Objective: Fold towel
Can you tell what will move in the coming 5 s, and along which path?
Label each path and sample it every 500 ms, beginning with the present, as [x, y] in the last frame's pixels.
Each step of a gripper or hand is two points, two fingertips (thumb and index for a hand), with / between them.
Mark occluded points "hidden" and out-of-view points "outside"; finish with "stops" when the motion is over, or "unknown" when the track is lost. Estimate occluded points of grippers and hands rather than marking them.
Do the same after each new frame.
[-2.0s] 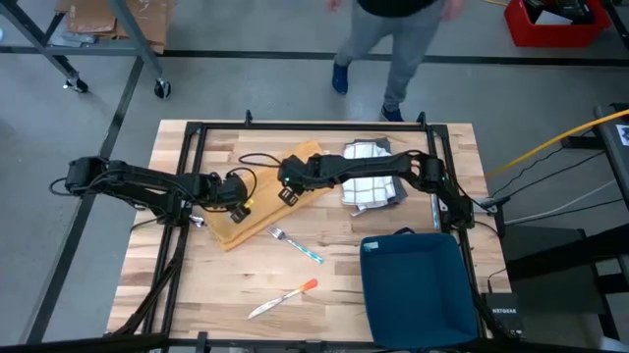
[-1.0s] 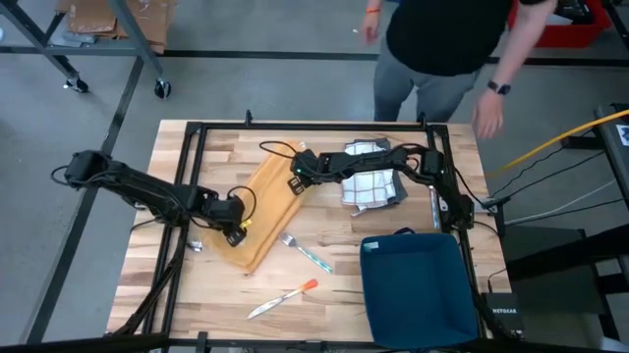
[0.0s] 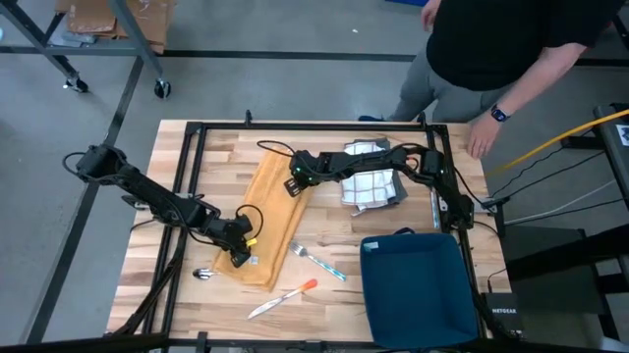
hand on the right: [468, 138]/[470, 155] [468, 138]/[470, 155] [467, 137]/[466, 152] [471, 127]/[473, 136] [473, 120]/[474, 127] [474, 120]/[473, 127] [481, 116]/[478, 126] [484, 103]/[482, 113] [487, 69]/[485, 79] [490, 31]/[489, 39] [486, 16]/[486, 24]
robot's left gripper: [249, 254]/[249, 254] [249, 253]/[250, 254] [252, 247]/[253, 248] [237, 243]/[237, 244] [243, 254]/[244, 255] [255, 259]/[255, 259] [257, 249]/[257, 249] [256, 244]/[256, 245] [256, 244]/[255, 245] [256, 242]/[253, 253] [248, 257]/[240, 271]
robot's right gripper: [297, 179]/[302, 176] [297, 179]/[302, 176] [296, 185]/[300, 182] [304, 199]/[308, 195] [297, 185]/[302, 182] [292, 178]/[297, 175] [281, 170]/[285, 166] [275, 184]/[277, 178] [279, 218]/[280, 211] [283, 235]/[283, 228] [284, 244]/[284, 237]

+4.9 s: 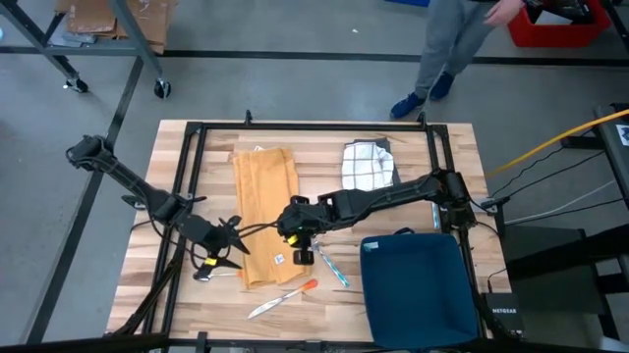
orange towel: [269, 218] [269, 218] [269, 218] [269, 218] [269, 218] [269, 218] [269, 218] [269, 220] [266, 222] [261, 223] [257, 212]
hand on the left: outside outside outside outside outside outside outside [455, 10]/[449, 16] [457, 38]/[450, 45] outside outside
hand on the right: [486, 16]/[486, 24] outside outside outside outside outside outside outside [563, 14]/[561, 21] [560, 43]/[562, 51] [554, 63]/[560, 72]
robot's left gripper: [249, 255]/[242, 269] [248, 258]/[241, 271] [248, 257]/[241, 271] [247, 257]/[241, 270] [246, 267]/[238, 280] [248, 269]/[241, 281] [252, 268]/[245, 281] [249, 272]/[245, 282] [245, 279]/[245, 280] [245, 281]/[245, 281] [239, 263]/[239, 263]
robot's right gripper: [285, 242]/[285, 235] [266, 243]/[265, 235] [261, 240]/[262, 230] [268, 248]/[267, 230] [301, 266]/[291, 252] [308, 270]/[297, 258] [308, 270]/[298, 259] [309, 274]/[300, 265] [305, 271]/[304, 269] [290, 269]/[290, 269] [281, 239]/[281, 239]

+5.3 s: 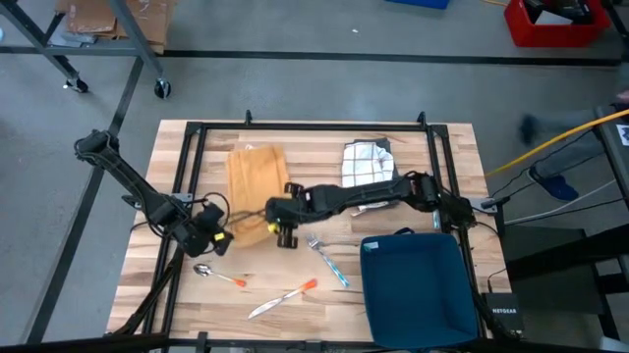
robot's left gripper: [234, 238]/[234, 238] [230, 214]/[230, 214] [227, 206]/[229, 208] [225, 197]/[231, 200] [226, 202]/[231, 208] [223, 220]/[228, 226] [221, 240]/[224, 247] [226, 232]/[229, 239] [230, 223]/[234, 229] stops
robot's right gripper: [279, 218]/[279, 218] [284, 200]/[284, 199] [279, 199]/[279, 197] [278, 196]/[282, 184] [273, 218]/[275, 205] [269, 233]/[273, 220] [274, 242]/[277, 228] [272, 239]/[274, 225] [269, 205]/[275, 194] [266, 203]/[272, 193] [270, 194]/[270, 193]

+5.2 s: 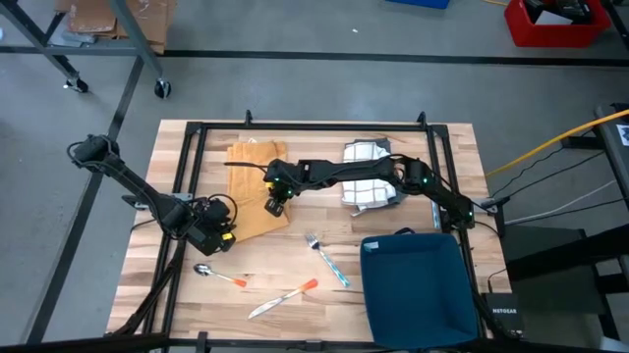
orange towel: [257, 190] [257, 185] [261, 179] [261, 177] [261, 177] [261, 177] [261, 177] [262, 177] [264, 178] [270, 186] [265, 206]
robot's left gripper: [231, 220]/[236, 226] [231, 220]/[236, 226] [232, 218]/[236, 224] [232, 218]/[237, 225] [239, 226]/[242, 236] [244, 233]/[245, 246] [253, 223]/[253, 236] [260, 219]/[262, 231] [258, 221]/[260, 226] [259, 239]/[259, 239] [252, 277]/[253, 277]
robot's right gripper: [270, 195]/[270, 194] [274, 184]/[275, 183] [285, 172]/[286, 172] [288, 179]/[292, 174] [283, 197]/[287, 186] [286, 208]/[284, 195] [298, 207]/[295, 195] [299, 208]/[296, 196] [298, 212]/[297, 207] [304, 225]/[304, 225] [304, 257]/[304, 256]

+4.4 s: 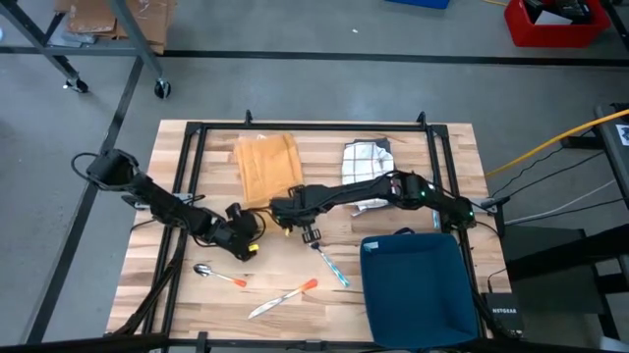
orange towel: [271, 182] [266, 202] [260, 222] [253, 214] [251, 209] [255, 221] [259, 233] [260, 243] [256, 245] [254, 240] [258, 237]
fork with blue handle: [327, 262] [332, 269] [336, 277] stops
robot's left gripper: [259, 231]/[259, 231] [254, 272]/[254, 272] [247, 262]/[247, 262] [237, 231]/[237, 231] [238, 217]/[238, 217] [253, 231]/[253, 231] [252, 254]/[252, 254] [250, 280]/[250, 280] [251, 264]/[251, 264] [246, 253]/[246, 253] [247, 250]/[247, 250]
robot's right gripper: [302, 220]/[302, 219] [304, 253]/[304, 253] [290, 233]/[290, 232] [278, 207]/[277, 206] [273, 189]/[273, 188] [290, 206]/[290, 205] [301, 238]/[301, 238] [304, 258]/[304, 258] [286, 245]/[286, 245] [280, 221]/[280, 221] [274, 212]/[274, 211]

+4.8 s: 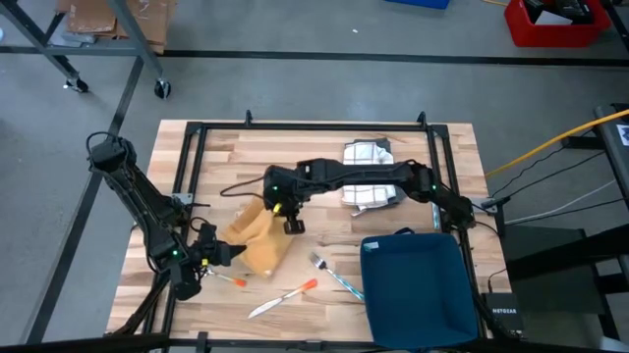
orange towel: [257, 236] [260, 238] [263, 243] [263, 258] [263, 266] [262, 261] [261, 258] [262, 258] [263, 256] [263, 253] [264, 247]
robot's left gripper: [246, 249]/[246, 249] [250, 256]/[250, 256] [254, 277]/[254, 277] [246, 294]/[246, 294] [241, 286]/[241, 286] [235, 266]/[235, 266] [234, 253]/[234, 253] [235, 253]/[236, 254] [235, 253]/[236, 254] [234, 251]/[237, 255] [237, 234]/[243, 238]
robot's right gripper: [276, 216]/[276, 216] [279, 217]/[279, 217] [300, 248]/[300, 247] [300, 273]/[300, 273] [283, 256]/[282, 253] [273, 235]/[272, 233] [271, 241]/[269, 239] [275, 251]/[273, 249] [277, 243]/[276, 240] [277, 244]/[276, 241] [277, 232]/[276, 229]

